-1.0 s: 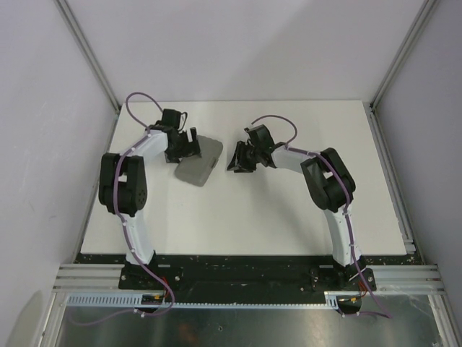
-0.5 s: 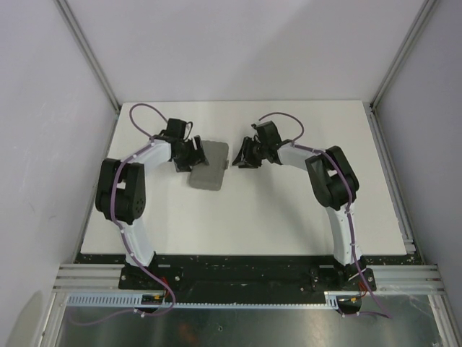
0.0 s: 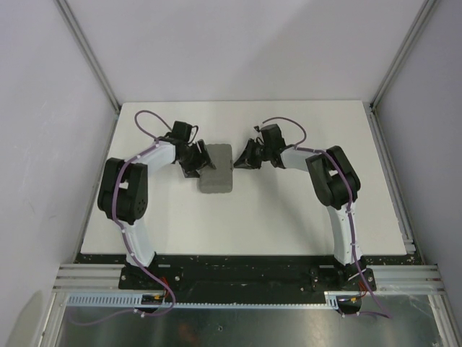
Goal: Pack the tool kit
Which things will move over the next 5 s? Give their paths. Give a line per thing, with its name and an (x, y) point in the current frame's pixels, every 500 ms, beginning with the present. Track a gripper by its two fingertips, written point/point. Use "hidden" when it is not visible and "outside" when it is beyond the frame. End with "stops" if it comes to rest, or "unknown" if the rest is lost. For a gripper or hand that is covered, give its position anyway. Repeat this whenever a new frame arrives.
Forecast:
grey plastic tool case: (216, 168) (219, 168) (224, 168) (232, 168) stops
robot's left gripper: (201, 176)/(215, 168) (206, 178)/(218, 169) (210, 178)/(221, 170) (217, 177)/(227, 170) (219, 177)/(228, 171) (219, 177)/(228, 171) (219, 177)/(228, 171) (220, 177)/(229, 171) (219, 177)/(228, 171) (197, 165)/(217, 158) (153, 161)/(179, 156)
robot's right gripper: (233, 166)/(233, 166) (235, 164)/(235, 164) (237, 163)/(242, 163) (232, 156)/(246, 156) (234, 156)/(249, 156) (236, 162)/(251, 161) (236, 163)/(250, 163) (237, 165)/(246, 164) (237, 164)/(247, 163) (251, 146)/(266, 147) (301, 149)/(321, 153)

